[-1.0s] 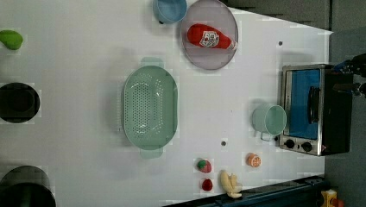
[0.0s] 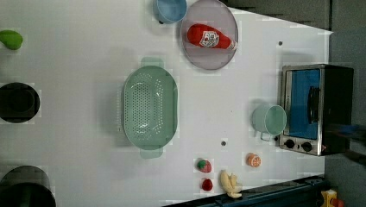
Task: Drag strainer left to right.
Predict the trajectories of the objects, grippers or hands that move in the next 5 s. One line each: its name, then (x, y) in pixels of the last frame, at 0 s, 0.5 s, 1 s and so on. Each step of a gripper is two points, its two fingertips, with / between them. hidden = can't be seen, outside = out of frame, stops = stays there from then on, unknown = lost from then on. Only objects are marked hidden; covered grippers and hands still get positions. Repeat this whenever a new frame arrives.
green oval strainer: (149, 107) (149, 107) (149, 107) (149, 107) (157, 109) (166, 111) (184, 108) (210, 106) (220, 107) (235, 109) (248, 112)
black robot gripper: (326, 129)/(341, 152) (205, 120)/(229, 141) (173, 102)/(186, 130) (160, 100)/(166, 127) (163, 102)/(169, 129) (171, 104)/(176, 130) (191, 98)/(193, 124) (216, 99)/(217, 123) (226, 98)/(227, 122) (238, 102)/(240, 125) (249, 105)/(251, 128)

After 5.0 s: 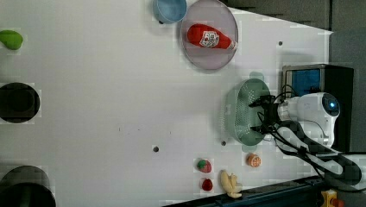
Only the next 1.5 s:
black robot gripper: (249, 105)/(250, 128) (257, 100)/(261, 123) (286, 102)/(298, 127) (353, 99)/(364, 126)

